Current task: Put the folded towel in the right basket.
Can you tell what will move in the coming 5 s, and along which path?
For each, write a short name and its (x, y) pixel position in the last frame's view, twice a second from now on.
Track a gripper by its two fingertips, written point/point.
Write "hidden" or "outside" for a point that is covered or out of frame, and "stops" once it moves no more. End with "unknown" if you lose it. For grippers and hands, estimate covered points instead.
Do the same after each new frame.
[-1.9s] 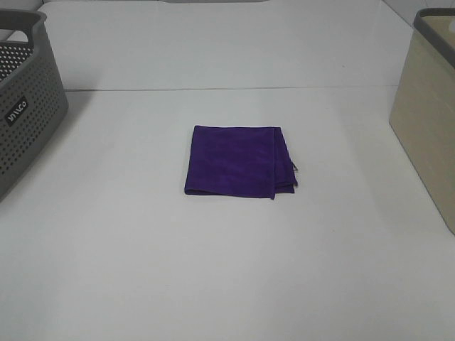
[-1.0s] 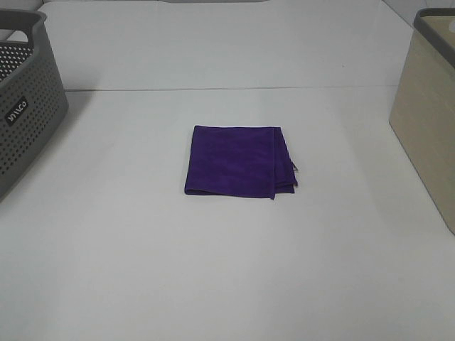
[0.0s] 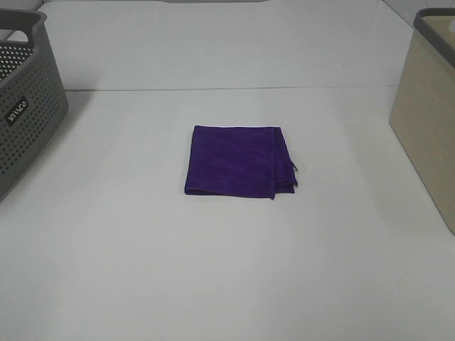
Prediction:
black robot gripper: outside outside outside outside outside (380, 99)/(418, 124) (280, 126)/(332, 149) (270, 137)/(317, 157) (269, 142)/(314, 161) (267, 144)/(312, 163) (252, 144)/(295, 163)

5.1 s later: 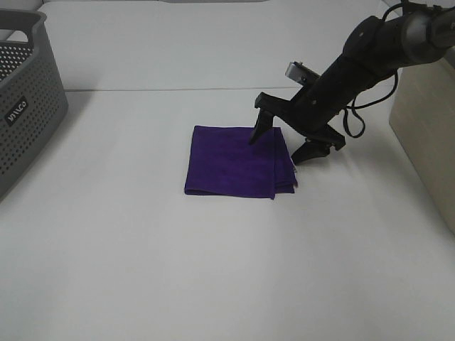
folded purple towel: (240, 161) (205, 160) (213, 158) hidden hidden hidden hidden hidden hidden hidden hidden
black robot gripper: (250, 144)/(293, 163) (230, 160)/(238, 161) (226, 131)/(230, 133) outside outside outside outside outside outside outside outside

